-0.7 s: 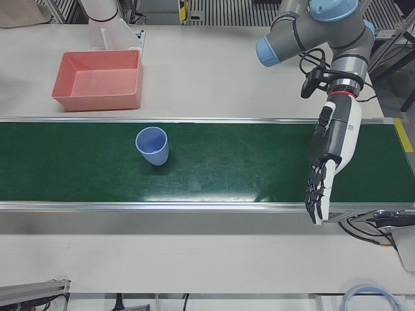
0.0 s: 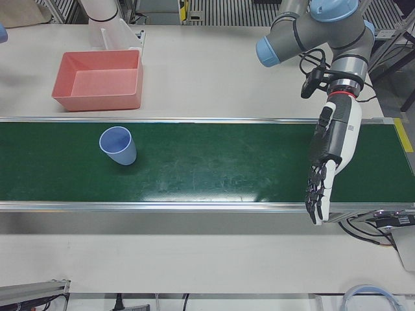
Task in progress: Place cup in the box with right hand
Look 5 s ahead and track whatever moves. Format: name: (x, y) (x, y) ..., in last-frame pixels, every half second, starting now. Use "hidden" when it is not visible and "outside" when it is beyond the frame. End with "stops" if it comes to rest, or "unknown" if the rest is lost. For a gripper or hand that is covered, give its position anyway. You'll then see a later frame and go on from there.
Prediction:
blue plastic cup: (118, 145) (94, 145) (69, 145) (45, 145) (26, 146) (6, 146) hidden hidden hidden hidden hidden

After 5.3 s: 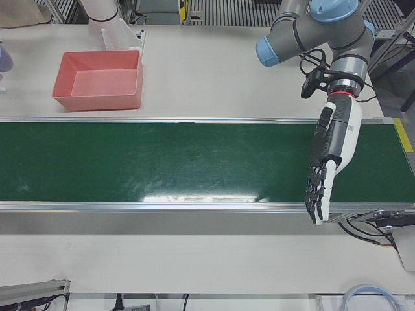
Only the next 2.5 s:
blue plastic cup: (1, 59) (91, 69) stops

